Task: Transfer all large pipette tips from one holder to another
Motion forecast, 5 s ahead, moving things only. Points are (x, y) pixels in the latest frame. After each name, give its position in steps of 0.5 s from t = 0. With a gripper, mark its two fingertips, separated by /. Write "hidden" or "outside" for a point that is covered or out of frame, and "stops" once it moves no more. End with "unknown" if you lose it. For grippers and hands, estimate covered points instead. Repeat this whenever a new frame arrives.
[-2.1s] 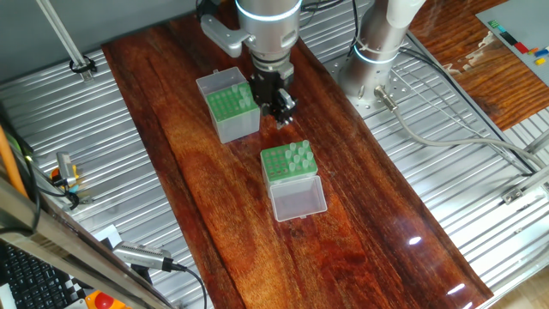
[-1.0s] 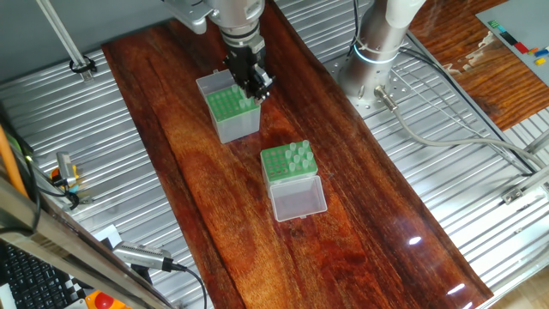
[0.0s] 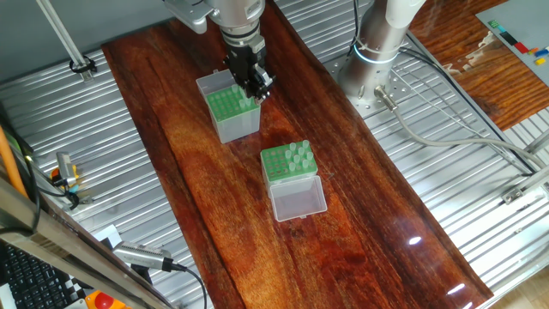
gripper: (259, 100)/(250, 94) (257, 100)/(251, 95) (257, 100)/(251, 95) (257, 100)/(251, 95) (258, 102)/(252, 97) (264, 126)/(258, 121) (265, 128)/(259, 123) (277, 142)/(267, 135) (281, 150)/(272, 142) (288, 163)/(283, 158) (292, 168)/(286, 163)

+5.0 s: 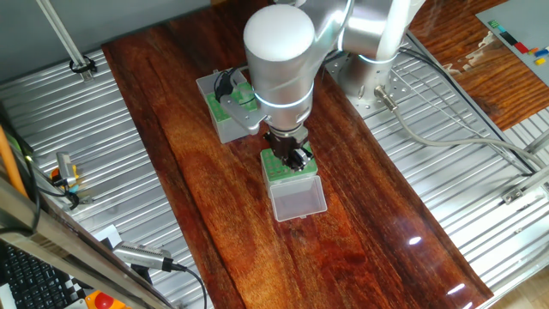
clear pipette tip: (292, 177) (292, 177) (292, 177) (292, 176) (292, 171) (293, 157) (294, 144) (294, 143) (285, 136) (271, 125) (261, 115)
gripper: (292, 168)/(286, 163) (293, 168)/(287, 164) (293, 168)/(287, 163) (292, 167)/(289, 164) (293, 159)/(290, 156) (294, 143)/(290, 140) (297, 128)/(293, 126) (296, 128)/(293, 126) (295, 126)/(292, 124) (269, 108)/(265, 106) (265, 105)/(261, 103)

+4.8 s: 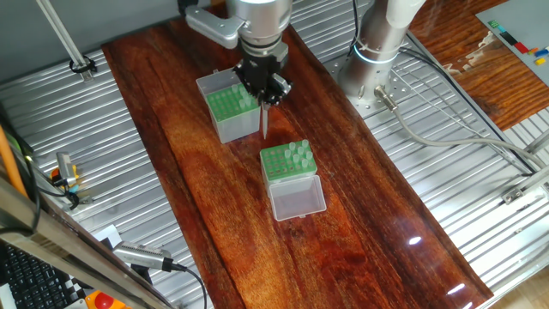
clear pipette tip: (265, 120) (254, 107) (241, 93) (238, 87) (232, 72) (233, 74) (235, 75) (235, 80) (236, 87) (237, 89) (238, 100)
gripper: (266, 105)/(262, 103) (253, 93)/(250, 91) (240, 78)/(237, 76) (235, 68)/(232, 66) (230, 57)/(227, 55) (230, 60)/(227, 58) (235, 60)/(232, 58) (235, 64)/(232, 62) (235, 73)/(230, 70) stops

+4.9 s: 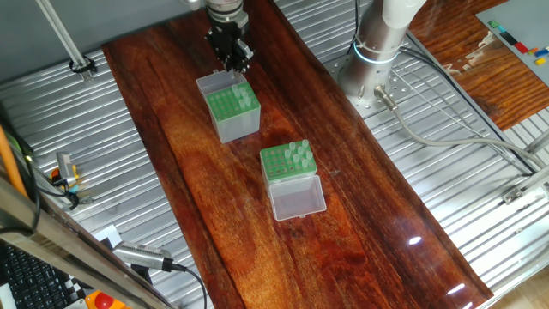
gripper: (238, 75)/(228, 68) (238, 75)/(228, 68) (238, 75)/(228, 68) (238, 75)/(228, 68) (234, 73)/(228, 69) (238, 81)/(232, 76) (248, 110)/(242, 105) (246, 110)/(241, 105) (246, 110)/(240, 106) (270, 127)/(264, 123) (278, 131)/(272, 126)

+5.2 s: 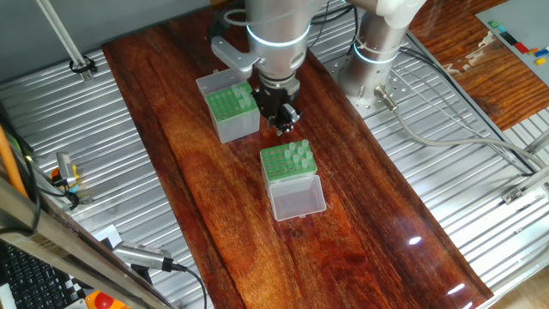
clear pipette tip: (287, 165) (287, 165) (287, 165) (287, 165) (287, 165) (287, 165) (287, 165) (286, 155) (285, 146) (284, 133) (283, 130)
gripper: (279, 130)/(273, 125) (279, 143)/(273, 138) (283, 149)/(277, 144) (287, 154)/(281, 149) (290, 153)/(284, 148) (292, 151)/(286, 147) (292, 151)/(288, 149) (290, 150)/(287, 148) (288, 135)/(285, 134) (288, 115)/(285, 114) (287, 113)/(284, 112)

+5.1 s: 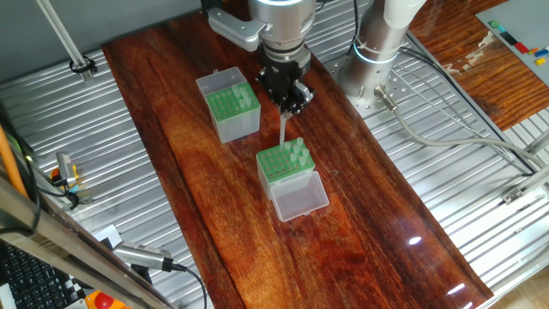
clear pipette tip: (283, 130) (274, 121) (263, 107) (251, 93) (242, 80) (237, 74) (237, 76) (239, 77) (240, 80) (241, 91) (243, 100)
gripper: (287, 113)/(285, 111) (275, 99)/(272, 98) (258, 80)/(255, 79) (251, 72)/(248, 71) (241, 57)/(239, 56) (240, 56)/(237, 55) (240, 61)/(238, 60) (242, 60)/(239, 59) (244, 61)/(241, 60) (241, 74)/(239, 73) (248, 79)/(235, 74)

